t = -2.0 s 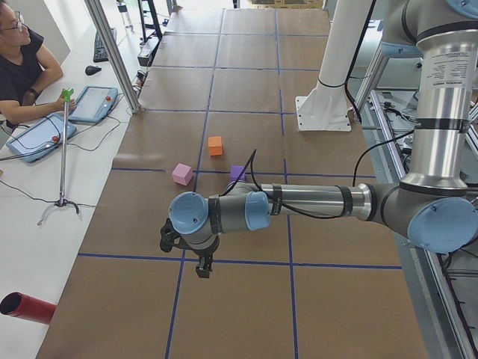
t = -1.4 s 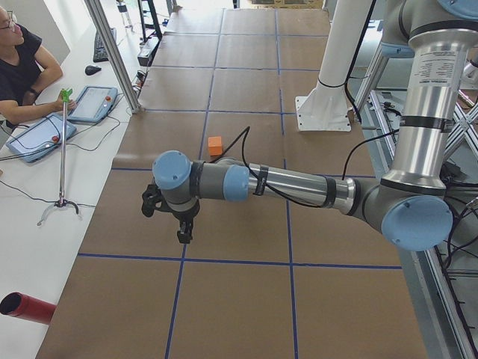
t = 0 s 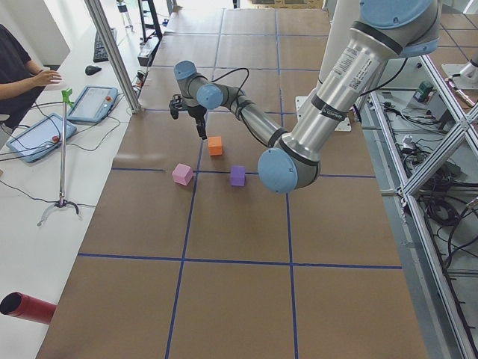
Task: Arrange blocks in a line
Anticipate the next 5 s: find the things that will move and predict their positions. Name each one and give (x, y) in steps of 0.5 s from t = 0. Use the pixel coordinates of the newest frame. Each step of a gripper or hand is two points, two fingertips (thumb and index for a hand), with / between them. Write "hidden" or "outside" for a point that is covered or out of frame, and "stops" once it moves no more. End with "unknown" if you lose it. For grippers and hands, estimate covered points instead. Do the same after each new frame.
orange block: (215, 146) (215, 146) (215, 146) (215, 146) (215, 146) (213, 146) (209, 147) (206, 148) (209, 157) (212, 167) (214, 172)
human hand on the right: (54, 72)/(61, 76) (75, 68)/(82, 72) (88, 66)/(96, 69) (89, 67)/(96, 70) (89, 67)/(97, 70) (89, 67)/(97, 70) (89, 67)/(97, 70) (89, 67)/(96, 70) (92, 57)/(99, 57) (96, 46)/(101, 44) (96, 46)/(101, 43)
robot's left gripper: (204, 139)/(203, 125) (211, 147)/(208, 133) (214, 151)/(212, 138) (215, 152)/(213, 138) (217, 153)/(215, 140) (216, 152)/(215, 142) (208, 137)/(207, 128) (206, 153)/(207, 143) (203, 176)/(204, 165) (209, 179)/(210, 168) (216, 178)/(217, 168)

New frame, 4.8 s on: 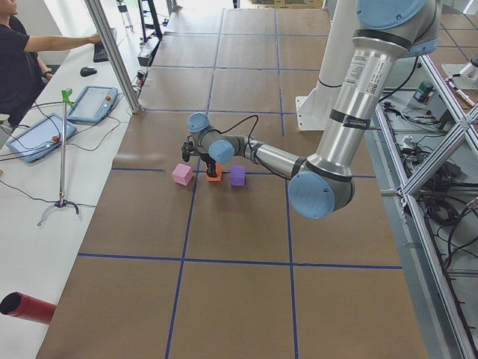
human hand on the right: (98, 40)/(102, 37) (94, 51)/(99, 50) (90, 62)/(96, 63) (89, 67)/(95, 69) stops
robot's left gripper: (215, 177)/(215, 168) (217, 178)/(217, 168) (216, 177)/(217, 167) (217, 180)/(218, 170) (217, 182)/(218, 172) (216, 185)/(217, 170) (201, 180)/(203, 163) (177, 185)/(183, 165) (185, 259)/(195, 231) (205, 302)/(211, 270) (203, 299)/(207, 267)

